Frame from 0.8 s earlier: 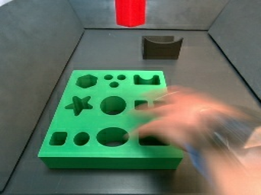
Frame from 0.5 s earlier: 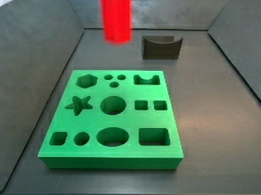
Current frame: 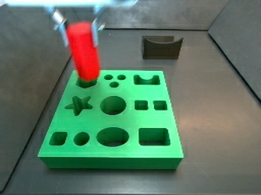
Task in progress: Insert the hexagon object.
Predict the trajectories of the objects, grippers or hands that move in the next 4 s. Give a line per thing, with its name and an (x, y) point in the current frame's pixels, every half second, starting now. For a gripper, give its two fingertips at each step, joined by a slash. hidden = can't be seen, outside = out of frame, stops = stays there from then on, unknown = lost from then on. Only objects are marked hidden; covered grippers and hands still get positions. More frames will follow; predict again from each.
red hexagonal peg: (84, 52) (85, 57) (86, 64) (83, 63) (82, 63) (82, 61) (81, 62) (81, 68) (81, 74)
green shape-sorting board: (113, 116) (113, 116) (113, 116) (113, 116) (113, 116) (113, 116) (113, 117) (111, 119) (110, 122)
robot gripper: (67, 46)/(96, 46) (70, 51)/(97, 52) (71, 59)/(98, 59) (68, 58)/(95, 58) (67, 57)/(94, 57) (67, 56)/(93, 56) (67, 57)/(93, 57) (68, 66)/(93, 67) (69, 76)/(93, 77)

